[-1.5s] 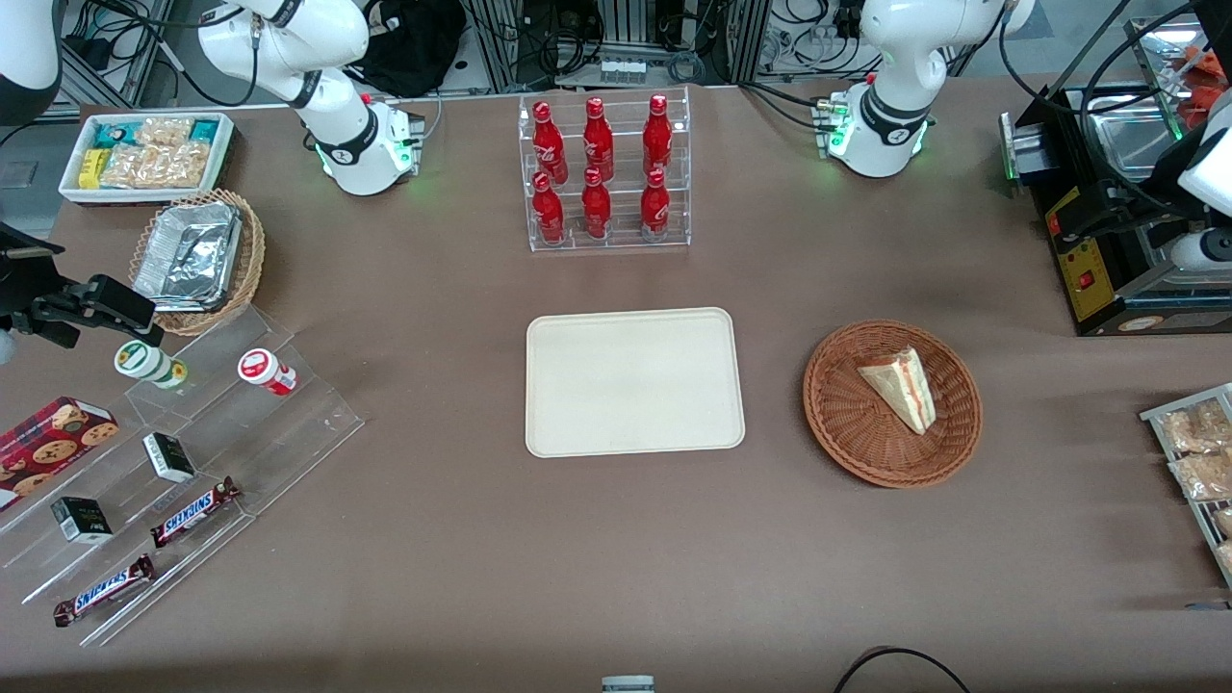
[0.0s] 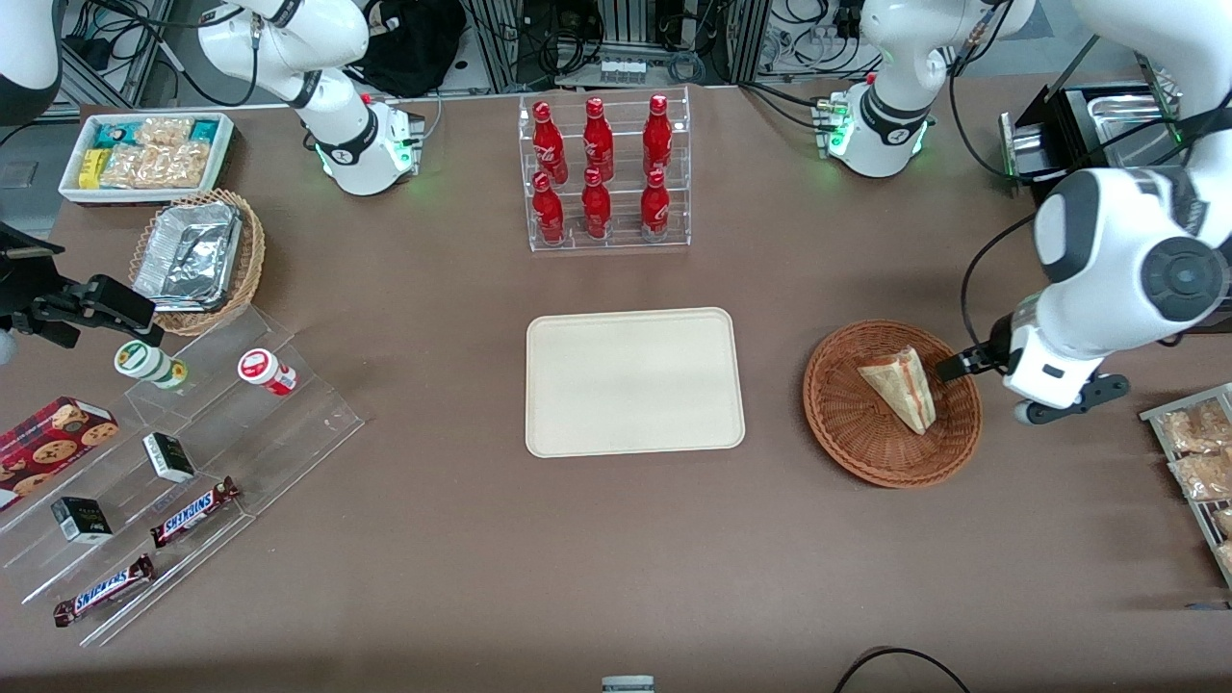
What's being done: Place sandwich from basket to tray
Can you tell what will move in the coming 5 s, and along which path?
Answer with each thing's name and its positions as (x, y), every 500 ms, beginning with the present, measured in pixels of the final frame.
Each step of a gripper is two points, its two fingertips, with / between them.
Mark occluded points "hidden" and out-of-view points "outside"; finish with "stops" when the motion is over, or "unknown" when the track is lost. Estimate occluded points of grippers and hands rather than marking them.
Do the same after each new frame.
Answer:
triangular sandwich: (899, 389) (899, 389) (899, 389) (896, 391) (886, 392) (863, 382) (794, 384) (693, 389) (634, 389) (631, 382) (629, 378)
gripper: (945, 373)/(1001, 353) (903, 385)/(949, 359) (891, 385)/(934, 360) (884, 388)/(917, 368) (891, 380)/(899, 375) (904, 360)/(914, 356) (781, 346)/(790, 345) (682, 353)/(691, 352) (628, 364)/(635, 364) (614, 359)/(641, 360) (600, 355)/(653, 355)

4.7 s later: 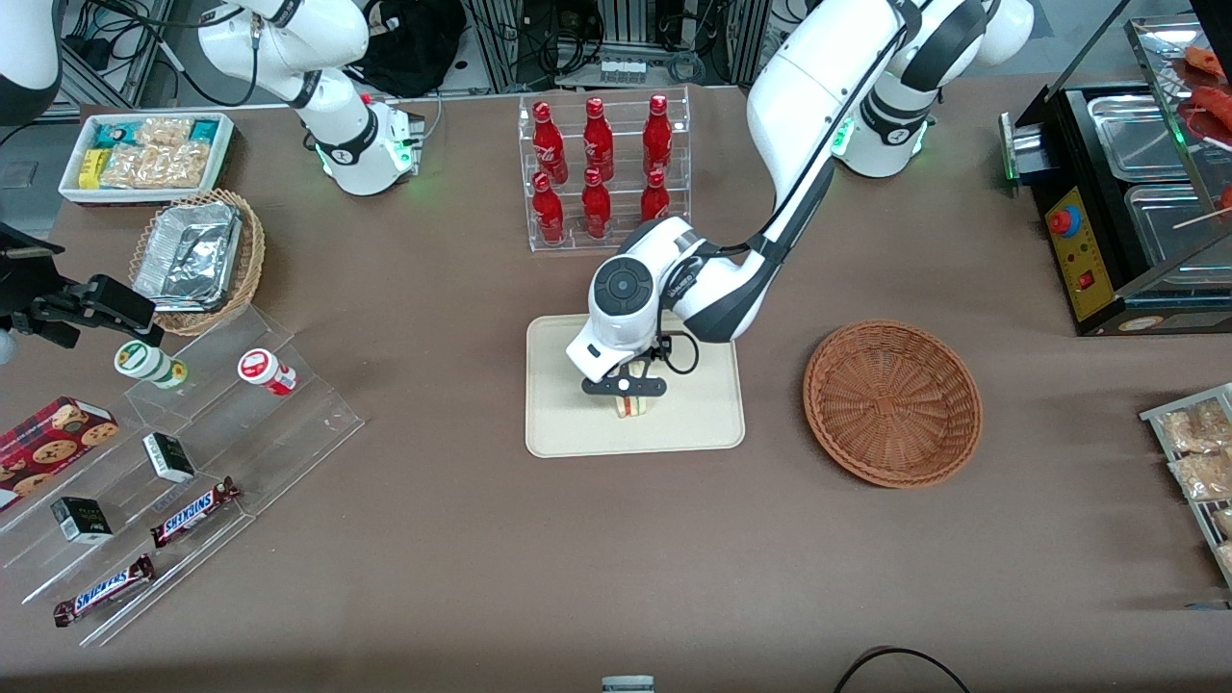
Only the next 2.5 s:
gripper: (607, 360)/(646, 361) (614, 351)/(670, 348) (747, 312)/(816, 293) (931, 286)/(1006, 276) (1010, 276)/(1087, 272) (1034, 274)/(1113, 269)

